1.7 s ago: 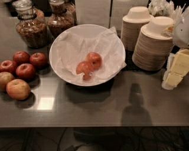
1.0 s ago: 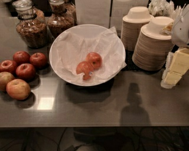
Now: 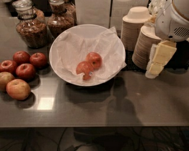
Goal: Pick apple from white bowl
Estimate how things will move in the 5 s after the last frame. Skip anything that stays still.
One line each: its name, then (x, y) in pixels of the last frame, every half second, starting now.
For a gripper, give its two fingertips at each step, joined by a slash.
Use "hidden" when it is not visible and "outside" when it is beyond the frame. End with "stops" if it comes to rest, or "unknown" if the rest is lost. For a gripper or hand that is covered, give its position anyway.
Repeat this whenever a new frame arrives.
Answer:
robot gripper: (144, 24)/(150, 78) (122, 17)/(131, 73) (113, 14)/(124, 71) (108, 14)/(120, 69) (97, 14)/(112, 67) (88, 21)/(106, 72) (80, 26)/(101, 76) (74, 29)/(98, 78) (72, 31)/(96, 78) (69, 33)/(94, 78) (68, 37)/(91, 82)

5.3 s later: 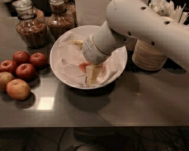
red apple: (95, 62) (95, 62) (95, 62) (95, 63) (96, 64) (96, 64) (96, 64) (98, 65) stops
red apple with sticker: (86, 72) (85, 72) (85, 72) (85, 72) (84, 73) (83, 70) (81, 68) (82, 66) stops
white paper liner: (89, 60) (89, 59) (89, 59) (89, 59) (89, 60) (89, 59) (89, 58) (92, 56) (94, 56) stops
robot gripper: (68, 42)/(89, 86) (73, 33)/(96, 79) (73, 31)/(97, 78) (68, 39)/(93, 82) (66, 45)/(91, 85) (68, 51)/(88, 81) (71, 58)/(84, 77) (72, 63)/(79, 74) (74, 66)/(77, 70) (76, 64)/(78, 67) (75, 64)/(77, 67)

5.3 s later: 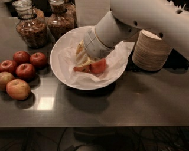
robot gripper: (75, 64)/(77, 67) (70, 46)/(88, 77) (67, 36)/(95, 82) (76, 35)/(97, 80) (82, 34)/(99, 79) (86, 34)/(101, 77) (87, 33)/(102, 77) (86, 44)/(94, 71) (88, 48)/(95, 73) (92, 49)/(100, 79) (92, 50)/(101, 81)

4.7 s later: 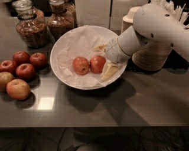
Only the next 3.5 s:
red apple with sticker: (81, 65) (81, 66) (81, 66) (81, 66) (81, 66) (80, 66) (82, 66) (91, 67)
robot gripper: (94, 49)/(102, 81) (93, 51)/(100, 80) (94, 55)/(99, 78) (94, 55)/(98, 78) (93, 56)/(97, 78) (91, 56)/(97, 77) (89, 53)/(97, 75) (88, 52)/(98, 74)

